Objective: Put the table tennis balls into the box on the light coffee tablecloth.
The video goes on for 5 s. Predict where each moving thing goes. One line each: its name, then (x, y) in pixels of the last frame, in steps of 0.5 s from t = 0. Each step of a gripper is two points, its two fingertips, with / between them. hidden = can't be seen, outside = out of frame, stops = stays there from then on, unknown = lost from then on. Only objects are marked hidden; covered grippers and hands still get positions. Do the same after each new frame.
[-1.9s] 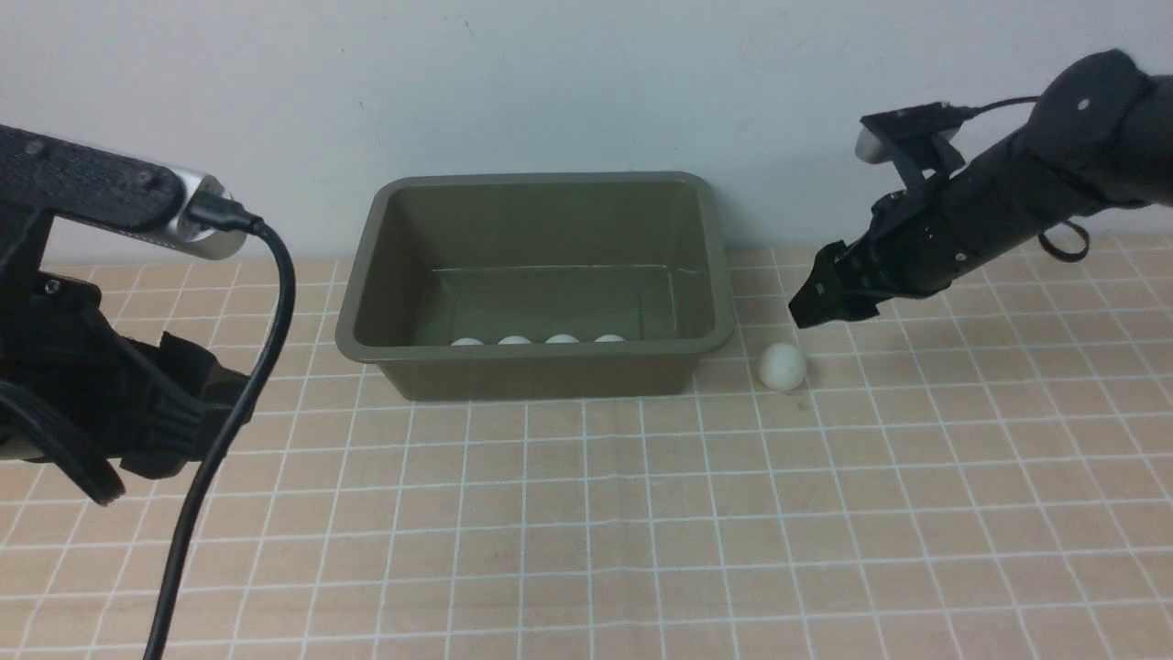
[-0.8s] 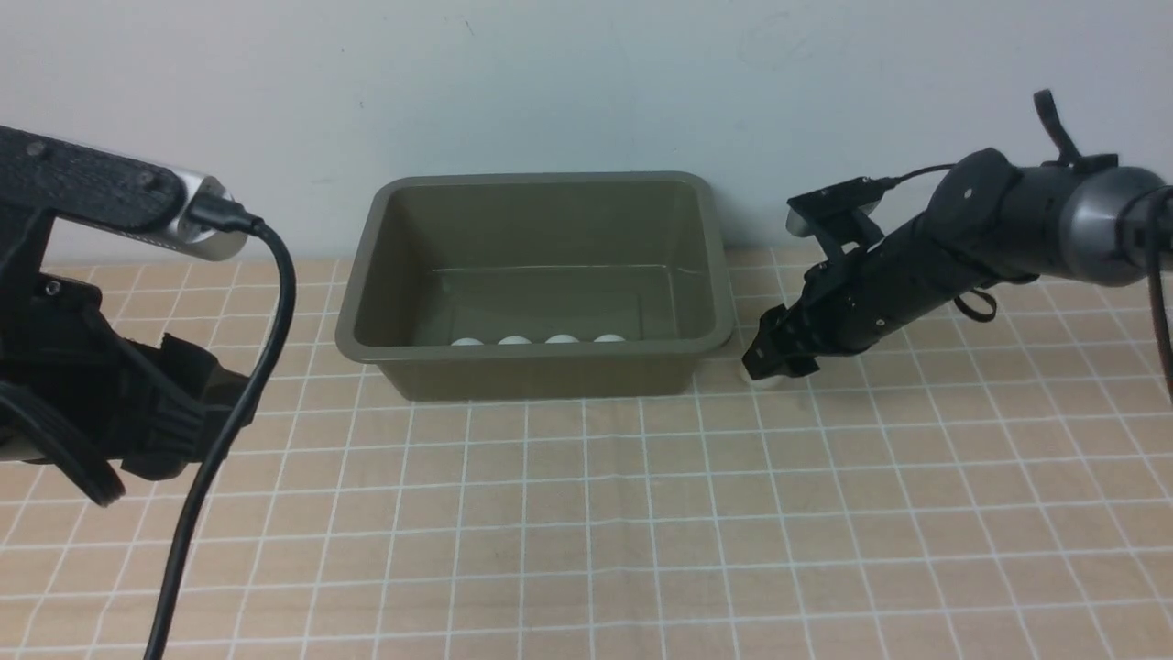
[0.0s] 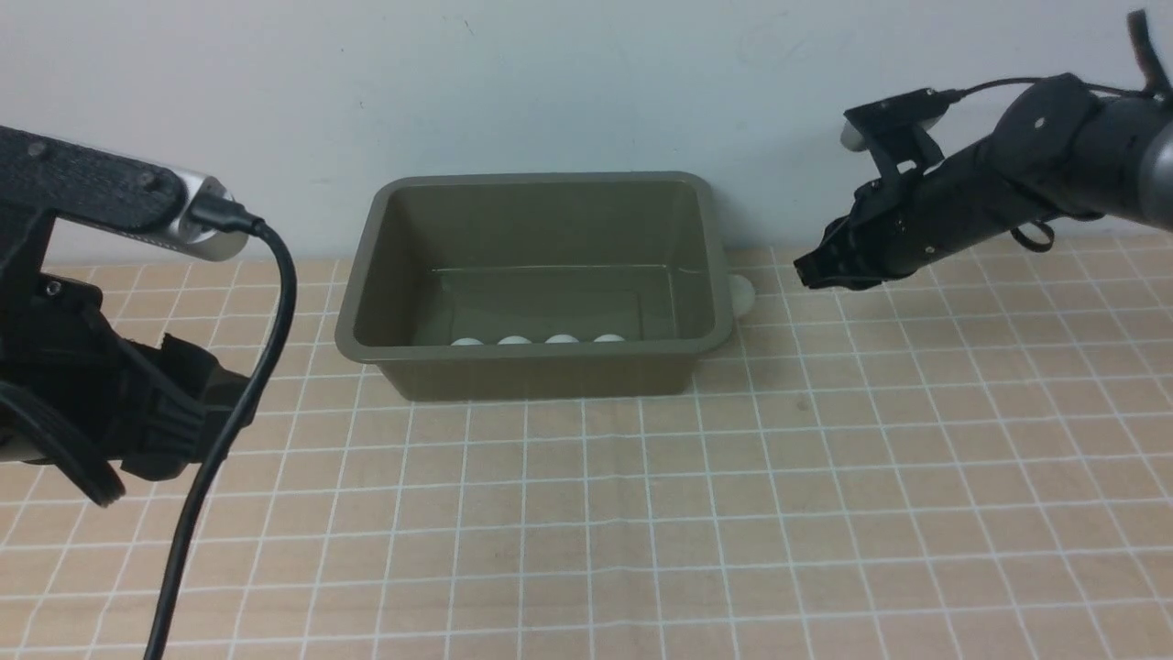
white table tennis ball: (735, 295) (718, 260) hidden hidden (715, 268) (722, 278) (725, 286) hidden hidden hidden hidden
robot's right gripper: (810, 278)/(810, 278) (813, 278)/(813, 278) (819, 268)/(819, 268) (806, 248)/(806, 248) (778, 232)/(803, 221) (799, 281)/(816, 256) (772, 293)/(782, 258) (738, 294)/(757, 247) (727, 308)/(744, 260) (710, 329)/(728, 285) (711, 300)/(725, 272)

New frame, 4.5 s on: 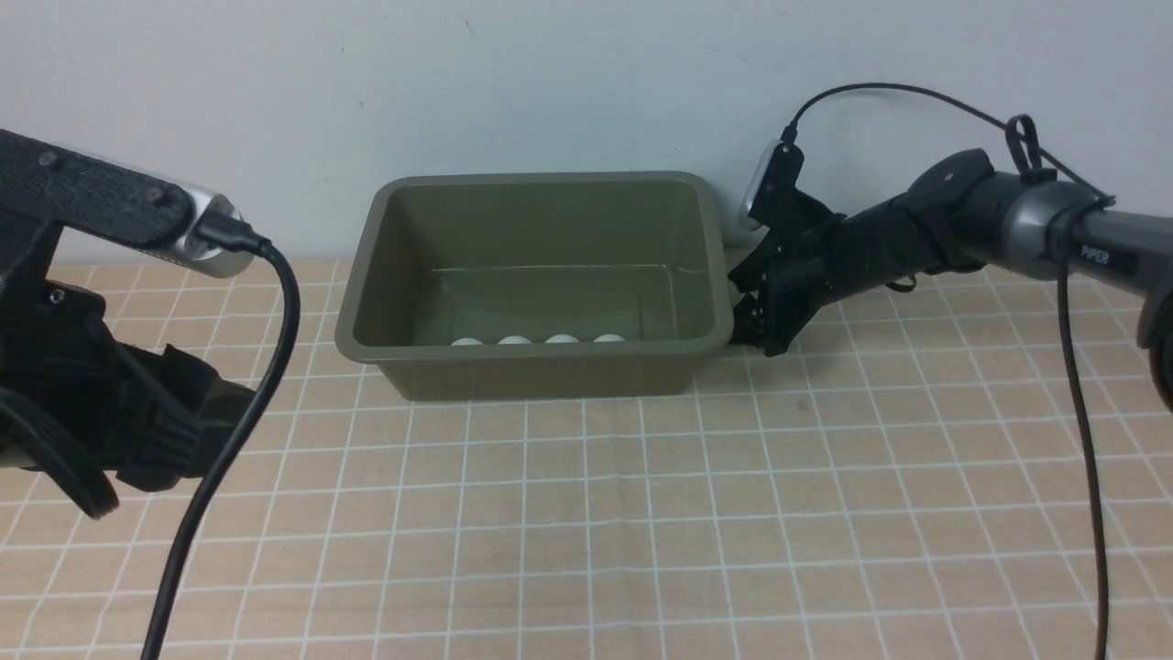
white table tennis ball: hidden hidden (746, 253) (728, 212) (653, 226) (643, 281) (655, 296) (651, 305) stops
robot's left gripper: (167, 380)/(246, 412) (167, 380)/(246, 412) (166, 380)/(246, 412) (167, 377)/(246, 409) (167, 377)/(246, 409) (167, 377)/(246, 409) (167, 377)/(246, 409) (182, 379)/(261, 408) (183, 379)/(262, 408) (187, 380)/(265, 408) (189, 355)/(269, 381)
robot's right gripper: (710, 329)/(728, 285) (711, 300)/(725, 272) (717, 292)/(732, 264) (742, 207)/(757, 178) (630, 245)/(643, 214) (668, 130)/(709, 84) outside outside outside (1094, 552)/(1169, 484) (1148, 579)/outside

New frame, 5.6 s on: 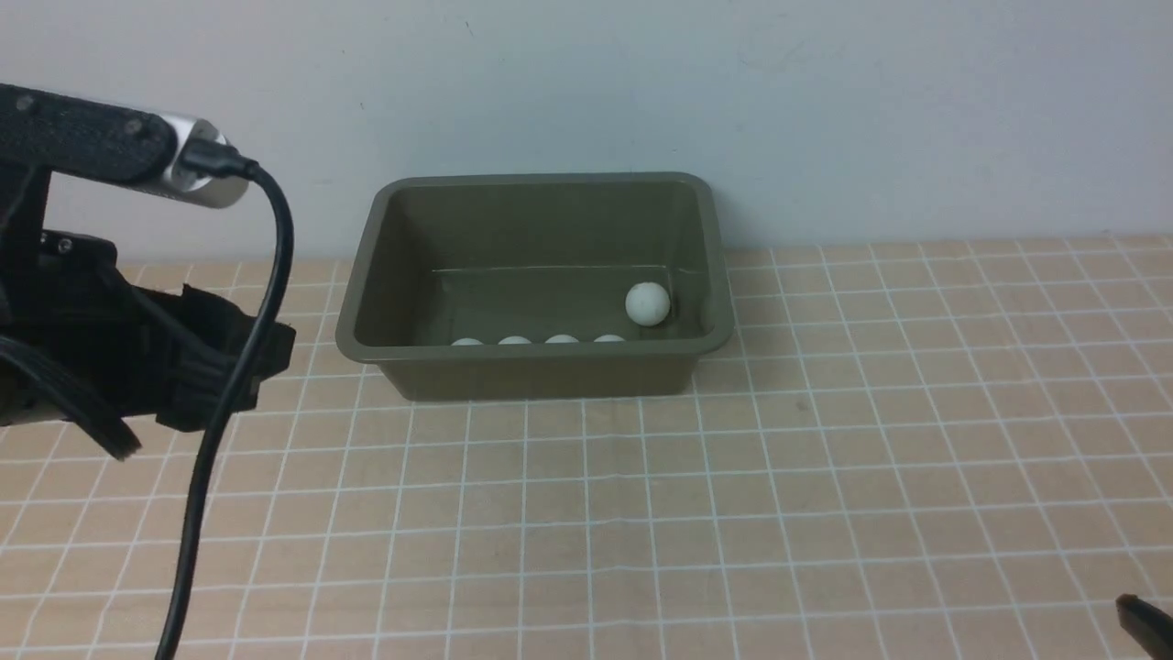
robot's left gripper: (203, 323)/(283, 346) (278, 270)/(351, 267) (36, 203)/(140, 250) outside outside/(100, 631) outside stops
robot's right gripper: (1138, 610)/outside outside outside/(1164, 636) outside/(1164, 636) outside/(1164, 638) outside/(1163, 639) outside/(1163, 639) outside/(1163, 638) (1144, 561)/outside outside outside

